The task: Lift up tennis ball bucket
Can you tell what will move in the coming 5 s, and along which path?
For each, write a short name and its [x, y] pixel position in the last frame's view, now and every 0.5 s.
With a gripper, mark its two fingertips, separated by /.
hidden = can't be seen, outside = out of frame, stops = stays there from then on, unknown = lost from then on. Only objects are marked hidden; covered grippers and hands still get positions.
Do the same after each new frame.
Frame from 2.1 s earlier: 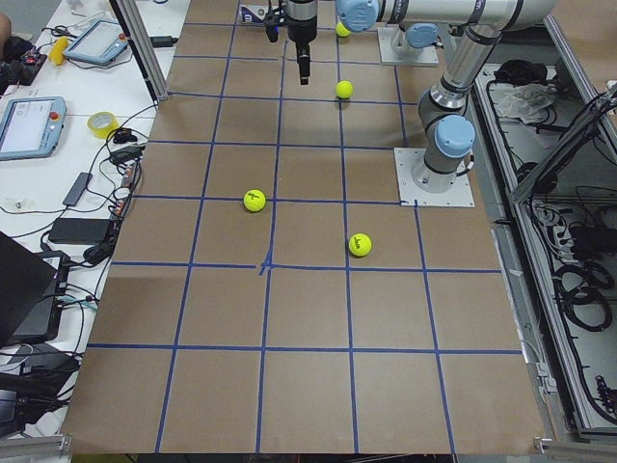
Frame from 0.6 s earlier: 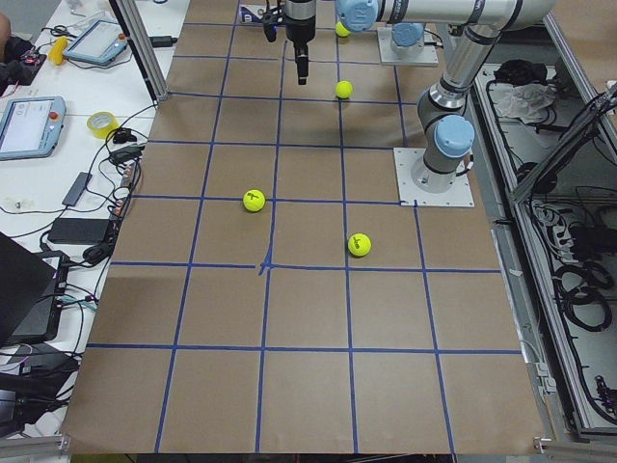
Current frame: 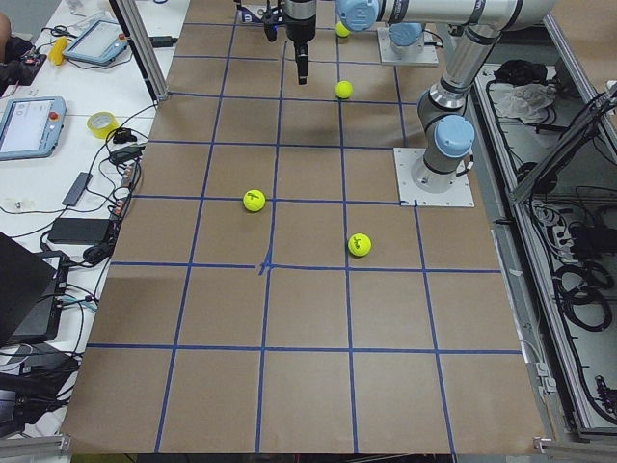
clear tennis ball can: [262, 14] [262, 14] [262, 14] [262, 14] [260, 13] [258, 24] [258, 65] [257, 94] [255, 103] [255, 108] [255, 108]
robot's left gripper: [302, 85]/[300, 65] [302, 85]/[299, 64] [302, 85]/[300, 65] [302, 85]/[299, 65] [302, 85]/[299, 65] [302, 85]/[299, 65] [299, 85]/[296, 64] [296, 86]/[294, 65] [295, 88]/[292, 67] [292, 90]/[289, 69] [277, 96]/[275, 74]
robot's right gripper: [239, 9]/outside [243, 18]/[247, 8] [243, 24]/[246, 15] [242, 23]/[244, 15] [239, 19]/[239, 10] [242, 41]/[234, 31] [254, 85]/[238, 79] [264, 113]/[246, 110] [263, 118]/[242, 114] [264, 113]/[240, 109] [258, 69]/[237, 63]

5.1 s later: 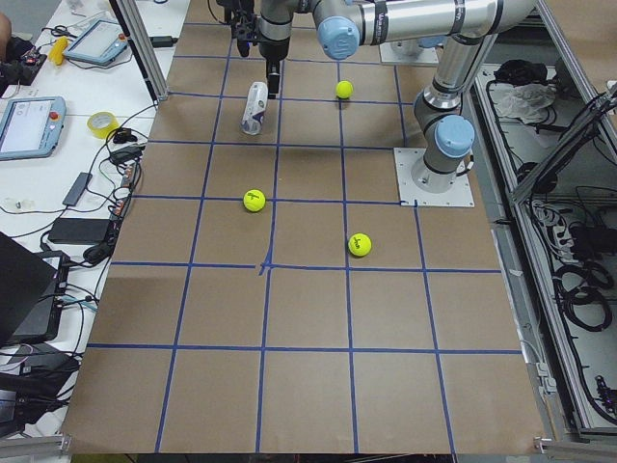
clear tennis ball can: [255, 108] [255, 108] [255, 108] [255, 108] [254, 107] [254, 105] [242, 100] [226, 94] [227, 96] [233, 100] [238, 104]
robot's left gripper: [273, 99]/[271, 76] [248, 108]/[246, 83] [233, 120]/[231, 94] [239, 123]/[236, 98] [248, 126]/[244, 102] [247, 115]/[244, 106] [230, 97]/[230, 96] [215, 78]/[215, 76] [223, 76]/[224, 75] [232, 80]/[233, 79] [234, 80]/[236, 75]
robot's right gripper: [256, 54]/[236, 47] outside outside outside outside outside outside outside stops

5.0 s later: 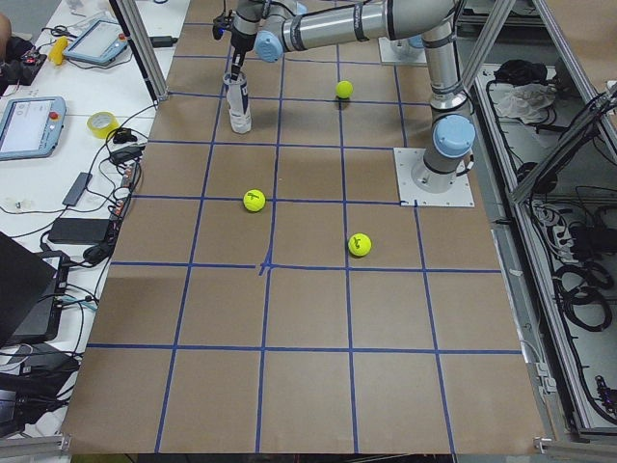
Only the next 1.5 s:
robot's left gripper: [234, 80]/[235, 76] [237, 72]/[241, 56] [243, 68]/[245, 51] [266, 75]/[267, 57]

